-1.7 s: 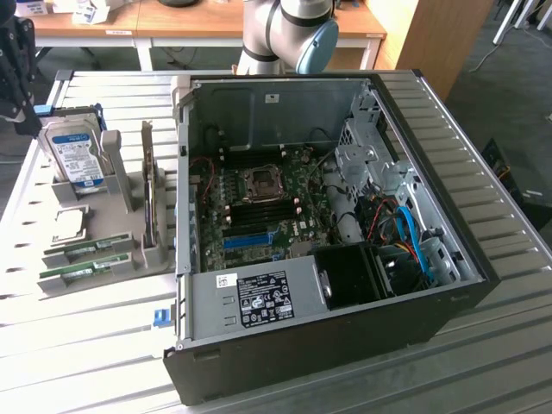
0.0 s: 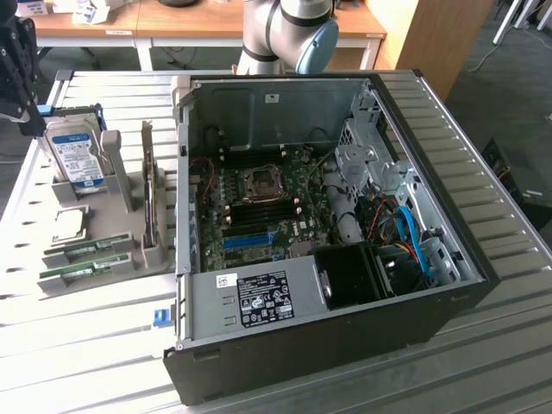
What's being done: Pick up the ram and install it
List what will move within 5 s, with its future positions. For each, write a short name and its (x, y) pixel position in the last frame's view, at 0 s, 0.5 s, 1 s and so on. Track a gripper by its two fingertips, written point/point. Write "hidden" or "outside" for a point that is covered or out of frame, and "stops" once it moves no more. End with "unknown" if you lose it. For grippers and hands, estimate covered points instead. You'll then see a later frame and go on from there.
black robot gripper: (32, 135)/(37, 125) (32, 135)/(36, 125) (32, 136)/(36, 125) (31, 137)/(35, 126) (31, 137)/(35, 126) (31, 137)/(35, 126) (31, 137)/(35, 126) (32, 138)/(36, 127) (33, 141)/(37, 129) (35, 146)/(39, 134) (37, 149)/(40, 136)

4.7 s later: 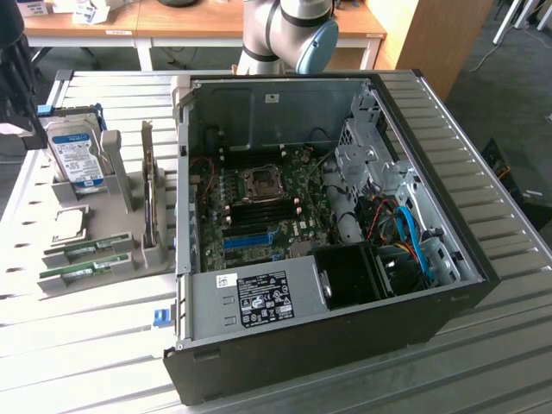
black robot gripper: (36, 148)/(40, 135) (37, 150)/(40, 136) (38, 151)/(41, 138) (38, 152)/(41, 138) (38, 152)/(42, 138) (39, 154)/(43, 140) (41, 158)/(45, 144) (43, 162)/(47, 148) (46, 167)/(49, 153) (48, 172)/(52, 158) (51, 177)/(54, 163)

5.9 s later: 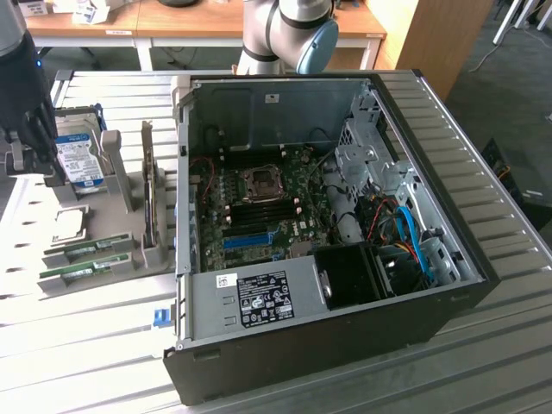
black robot gripper: (55, 185)/(59, 171) (55, 185)/(59, 171) (55, 188)/(59, 173) (54, 189)/(59, 173) (54, 189)/(59, 173) (54, 190)/(59, 174) (54, 193)/(58, 176) (52, 198)/(57, 181) (51, 203)/(55, 185) (49, 209)/(54, 190) (49, 210)/(54, 191)

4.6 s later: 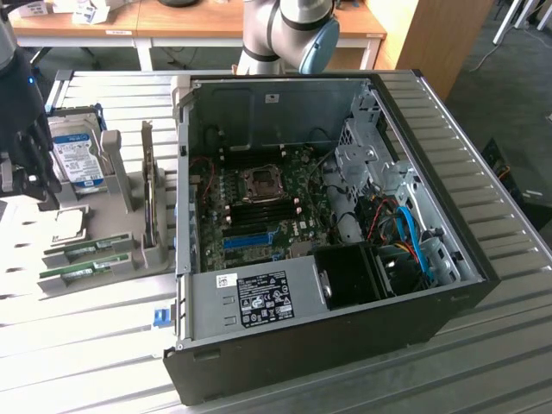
black robot gripper: (49, 210)/(53, 191) (50, 210)/(54, 191) (50, 211)/(55, 193) (53, 216)/(57, 198) (55, 221)/(60, 203) (58, 225)/(62, 207) (59, 227)/(63, 209) stops

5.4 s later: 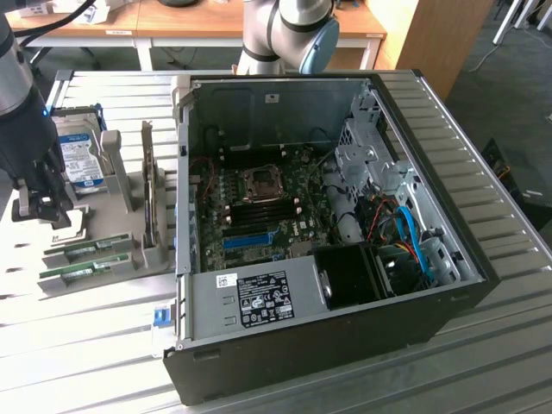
black robot gripper: (62, 228)/(66, 210) (62, 229)/(66, 211) (62, 233)/(66, 215) (63, 238)/(66, 219) (64, 240)/(68, 221) (65, 241)/(69, 222) (66, 242)/(70, 223) (68, 247)/(72, 228) (70, 250)/(73, 231) (72, 252)/(75, 234) (71, 254)/(74, 236)

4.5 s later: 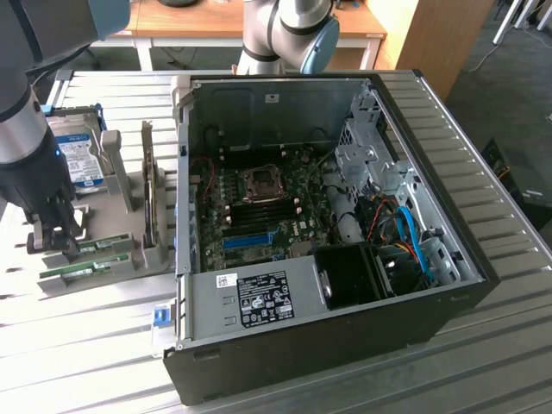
black robot gripper: (72, 252)/(75, 234) (71, 254)/(74, 236) (70, 258)/(73, 240) (69, 262)/(73, 243) (72, 262)/(75, 243) (77, 261)/(80, 242) (83, 260)/(86, 241) (86, 259)/(89, 240) (88, 260)/(91, 241) (89, 262)/(92, 243) (90, 265)/(93, 247)

